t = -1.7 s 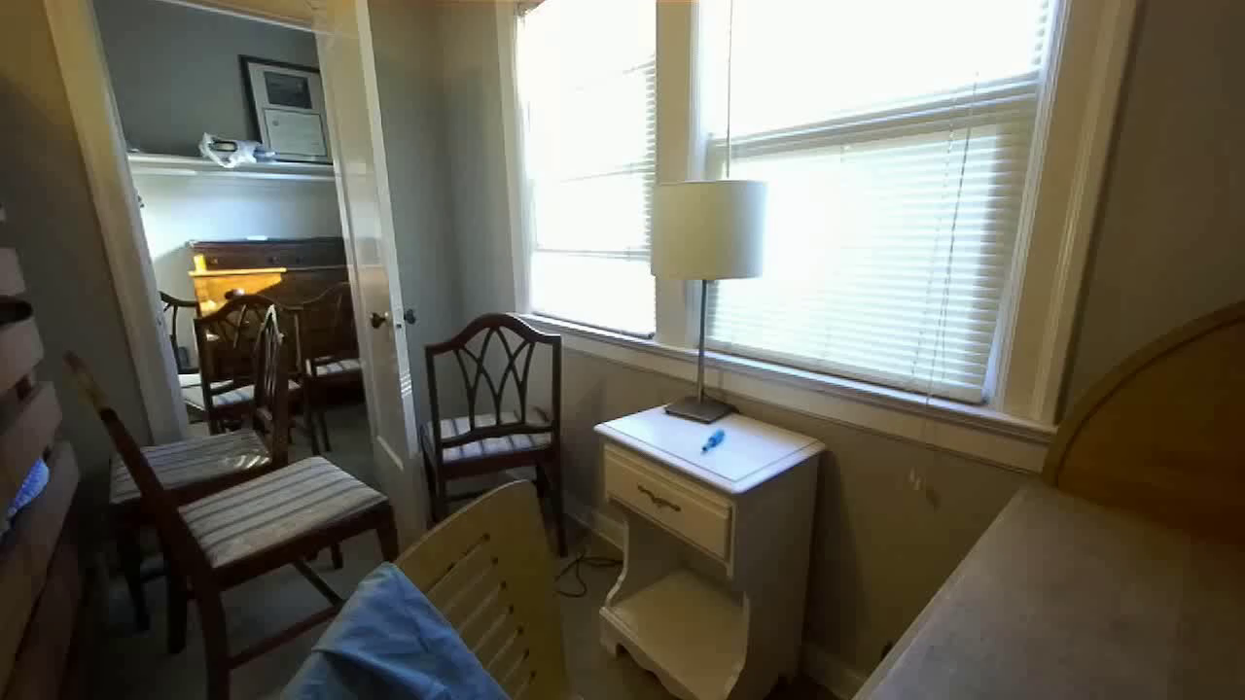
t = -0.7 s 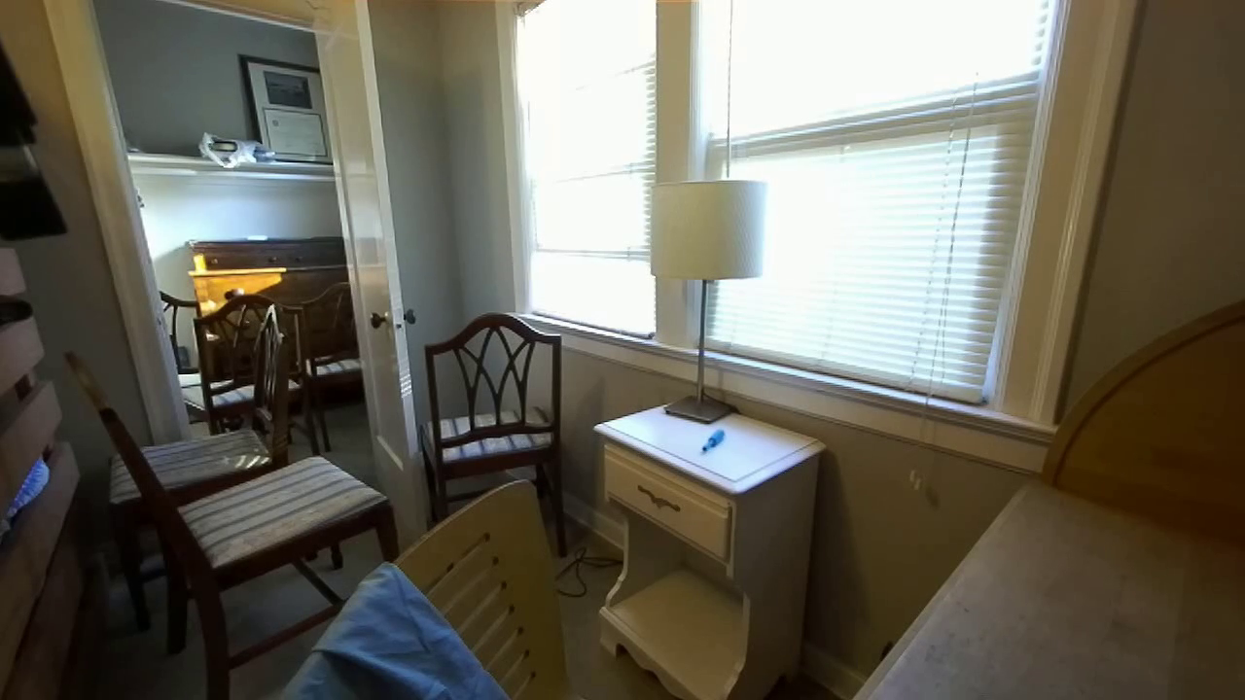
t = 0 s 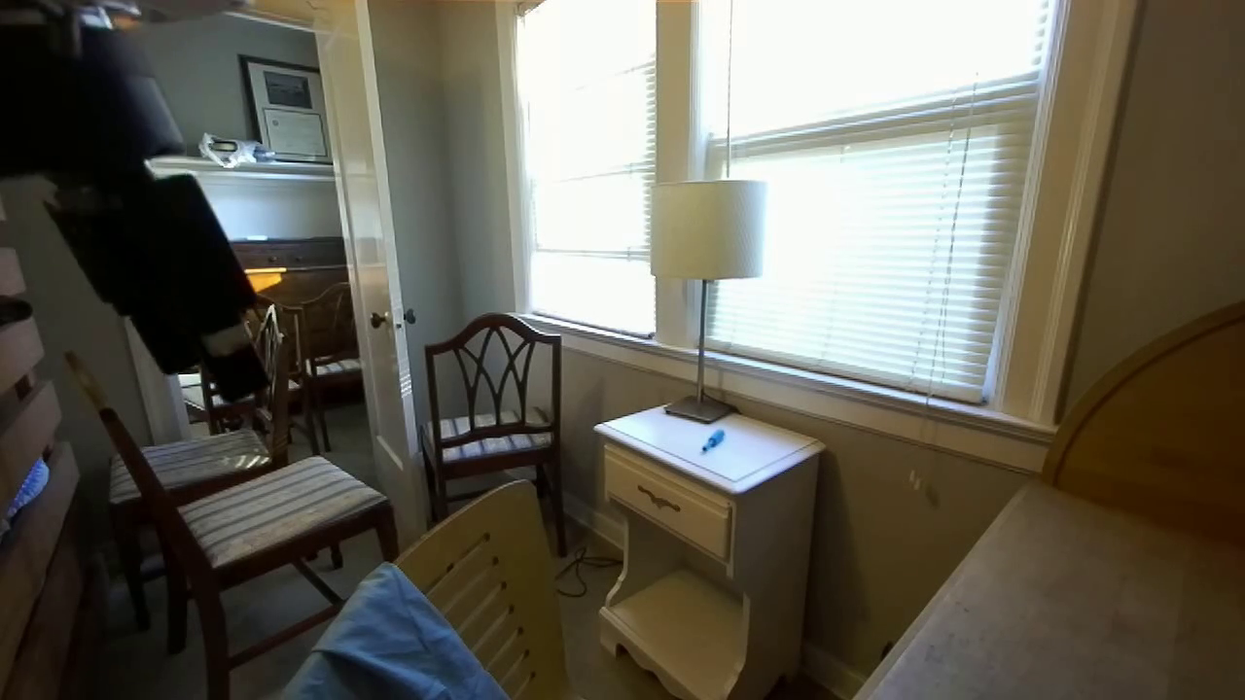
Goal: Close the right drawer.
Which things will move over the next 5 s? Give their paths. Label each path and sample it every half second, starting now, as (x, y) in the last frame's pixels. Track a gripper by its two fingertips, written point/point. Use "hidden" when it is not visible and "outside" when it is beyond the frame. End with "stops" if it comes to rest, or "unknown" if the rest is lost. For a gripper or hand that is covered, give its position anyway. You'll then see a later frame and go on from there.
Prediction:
gripper: (250, 396)/(191, 372) (253, 549)/(208, 491) (252, 584)/(209, 519) (271, 639)/(226, 569) outside outside outside outside outside outside outside

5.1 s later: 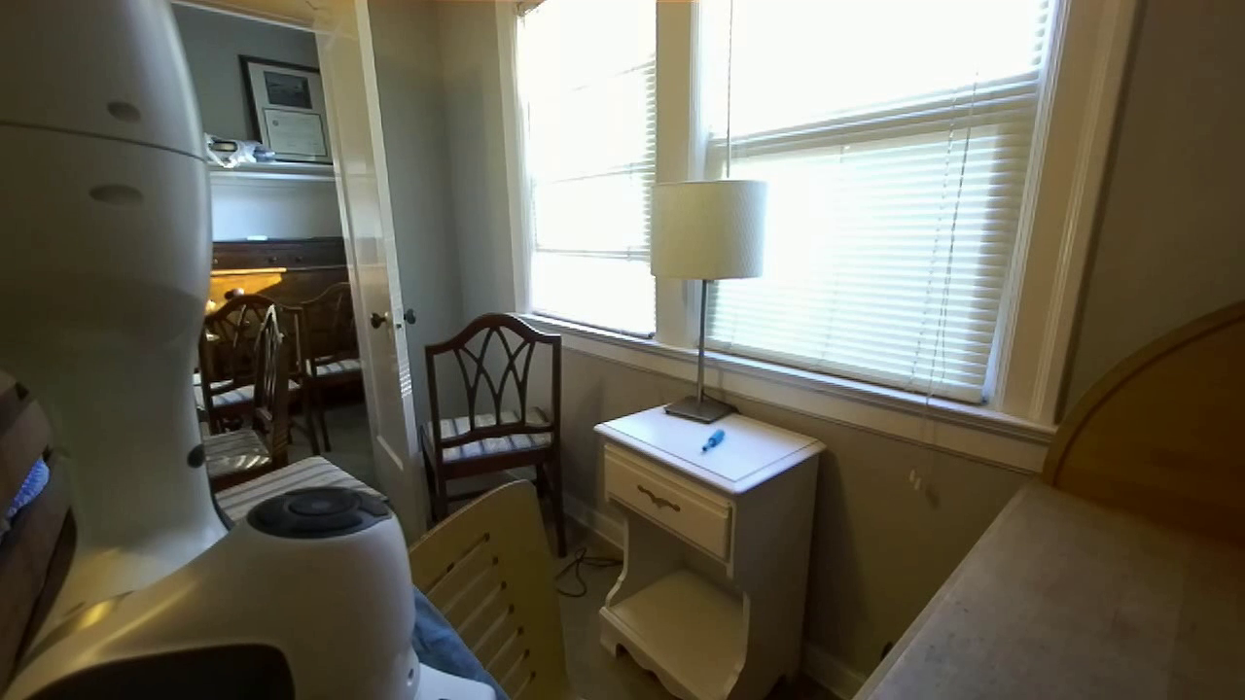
blue cloth: (393, 649) (393, 649) (393, 649) (399, 657) hidden (410, 682) (412, 682) (414, 682) (416, 682) hidden hidden

